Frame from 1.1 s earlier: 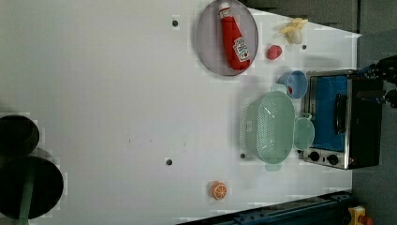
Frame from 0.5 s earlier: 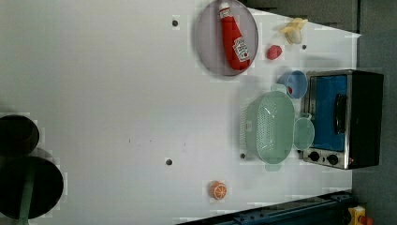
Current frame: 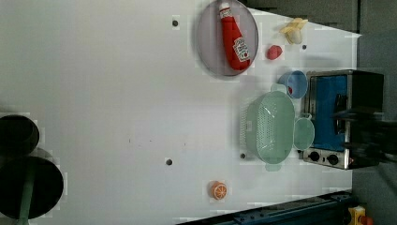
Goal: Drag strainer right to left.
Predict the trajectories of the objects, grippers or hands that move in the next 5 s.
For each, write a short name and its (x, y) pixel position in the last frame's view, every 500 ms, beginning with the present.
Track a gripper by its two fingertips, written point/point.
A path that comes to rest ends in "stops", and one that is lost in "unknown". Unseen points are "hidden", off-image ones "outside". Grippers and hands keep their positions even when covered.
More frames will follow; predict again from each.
green oval strainer: (271, 127) (271, 127) (270, 126) (268, 124) (257, 122) (247, 126) (232, 124) (216, 123) (203, 120) (177, 120) (163, 120)
black robot gripper: (332, 116)/(343, 145) (273, 114)/(282, 139) (259, 107)/(263, 132) (256, 104)/(256, 132) (244, 103)/(247, 133) (232, 108)/(234, 137) (212, 106)/(215, 137) (193, 104)/(196, 136) (181, 96)/(182, 129) (159, 94)/(159, 127) (141, 99)/(142, 133)

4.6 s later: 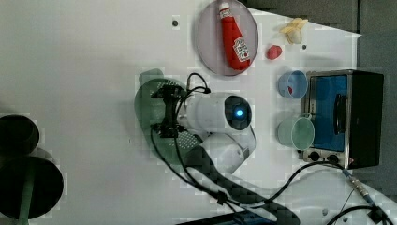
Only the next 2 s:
black robot gripper: (151, 95)/(151, 127) (141, 100)/(142, 134) (214, 94)/(218, 129) (286, 87)/(293, 124) (324, 84)/(332, 122)

